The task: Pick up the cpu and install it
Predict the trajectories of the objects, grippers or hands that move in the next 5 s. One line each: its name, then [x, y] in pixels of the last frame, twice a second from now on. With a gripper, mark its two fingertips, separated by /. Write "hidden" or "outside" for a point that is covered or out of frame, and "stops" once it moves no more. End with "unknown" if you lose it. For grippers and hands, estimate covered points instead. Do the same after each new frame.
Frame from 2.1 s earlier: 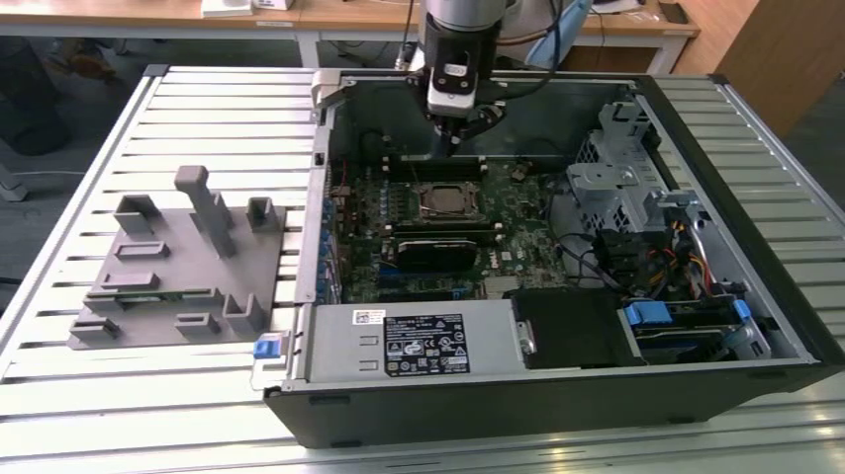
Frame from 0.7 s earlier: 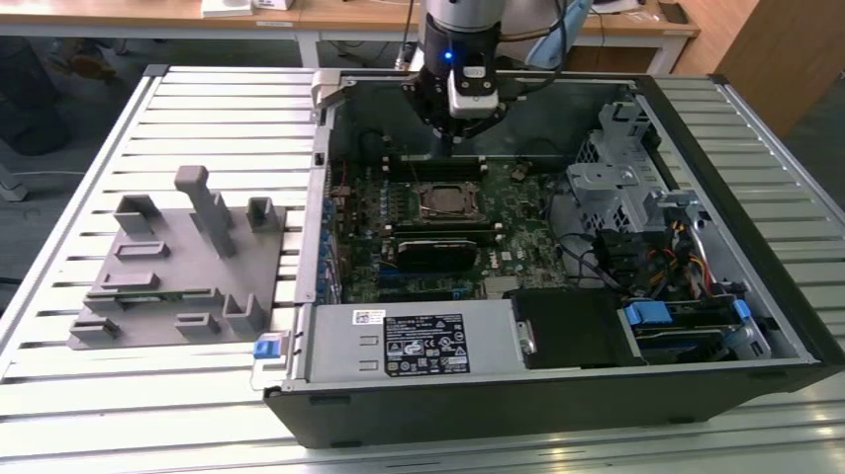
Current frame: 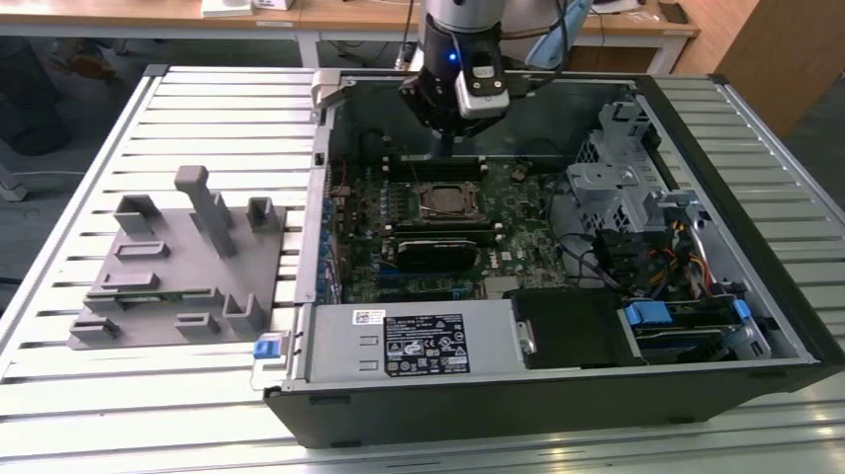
gripper: [445, 158]/[445, 158] [445, 158]/[444, 158] [445, 158]/[444, 158] [444, 159]/[444, 159] [441, 159]/[440, 159] [435, 159]/[434, 159] [432, 161]/[432, 161] [420, 163]/[420, 163] [411, 164]/[410, 164] [401, 164]/[400, 164] [395, 165]/[394, 165]

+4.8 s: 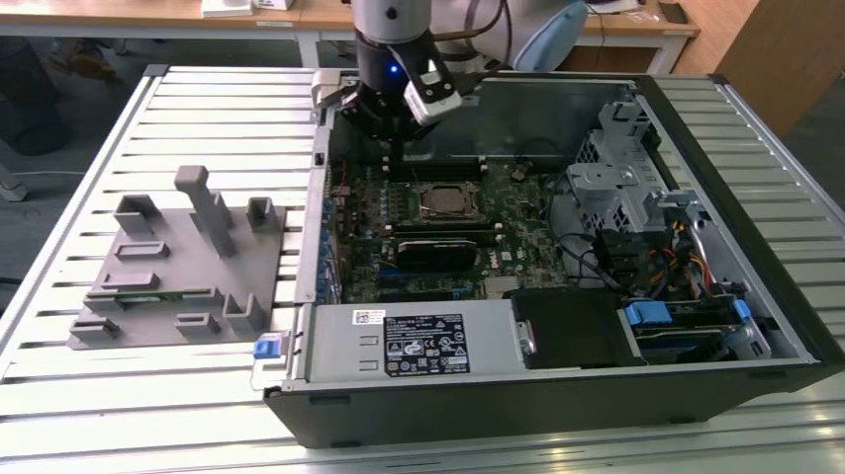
metal CPU socket lever: [415, 174] [415, 174] [415, 174] [415, 174] [419, 171] [428, 170] [434, 171] stops
gripper: [396, 165]/[396, 165] [394, 163]/[394, 163] [394, 160]/[394, 160] [402, 159]/[401, 159] [415, 159]/[415, 159] [431, 159]/[431, 159] [439, 157]/[438, 157] [439, 159]/[438, 159] [439, 163]/[439, 163] [443, 164]/[443, 164] [446, 166]/[446, 166]

